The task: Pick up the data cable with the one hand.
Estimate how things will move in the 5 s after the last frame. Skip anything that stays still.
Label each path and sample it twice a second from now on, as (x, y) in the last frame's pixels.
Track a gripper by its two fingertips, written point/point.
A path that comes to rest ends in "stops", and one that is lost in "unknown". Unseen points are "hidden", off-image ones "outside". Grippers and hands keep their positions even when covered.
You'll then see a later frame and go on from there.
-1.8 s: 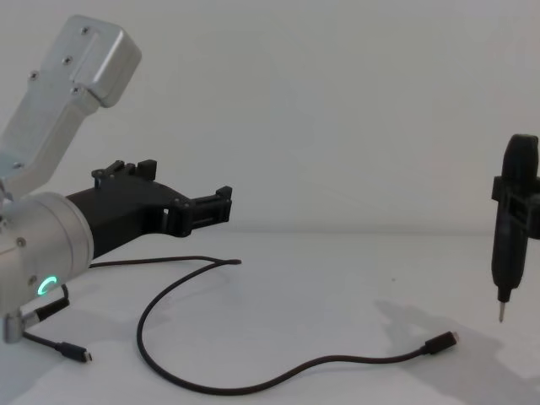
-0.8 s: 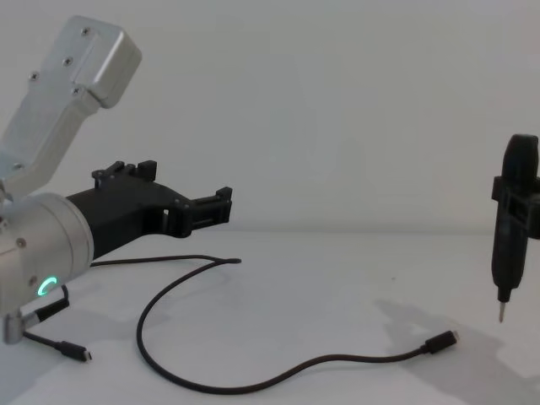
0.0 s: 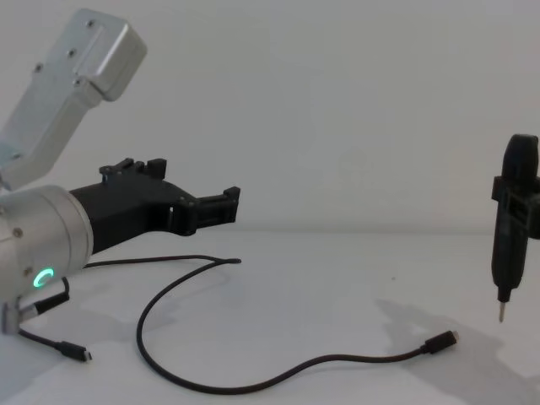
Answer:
left gripper: (235, 196)/(160, 167) (255, 208)/(188, 173) (264, 251)/(210, 205) (269, 296)/(225, 248) (290, 329)/(249, 276) (303, 344)/(261, 289) (316, 358)/(274, 302) (326, 370)/(285, 314) (327, 370)/(290, 320) (328, 370)/(295, 327) (326, 368)/(298, 330)

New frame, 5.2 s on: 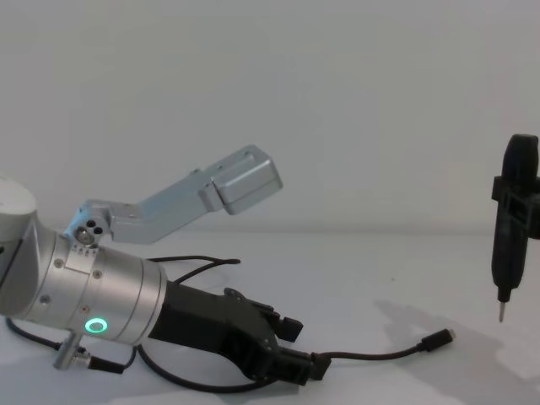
black data cable: (208, 328) (206, 326) (205, 325) (203, 323) (200, 318) (201, 313) (209, 294) (216, 279) (218, 275) stops
black electric screwdriver: (513, 219) (513, 219) (513, 219) (513, 219) (513, 219) (516, 209) (522, 162) (526, 125) (522, 124) (518, 123) (514, 121)
left gripper: (326, 367)/(299, 331) (323, 365)/(300, 333) (321, 362)/(301, 335) (317, 359)/(302, 337) (308, 350)/(302, 343) (312, 340)/(305, 332) (327, 303)/(321, 296) (340, 273)/(334, 266) (341, 268)/(335, 261) (343, 263)/(337, 256) (343, 262)/(337, 255)
right gripper: (498, 189)/(520, 186) (498, 189)/(520, 186) (498, 189)/(520, 186) (498, 189)/(520, 186) (498, 189)/(520, 186) (499, 179)/(521, 176) (512, 123)/(531, 125) (522, 79)/(538, 84) (519, 80)/(536, 85) (517, 82)/(534, 87) (512, 84)/(529, 88)

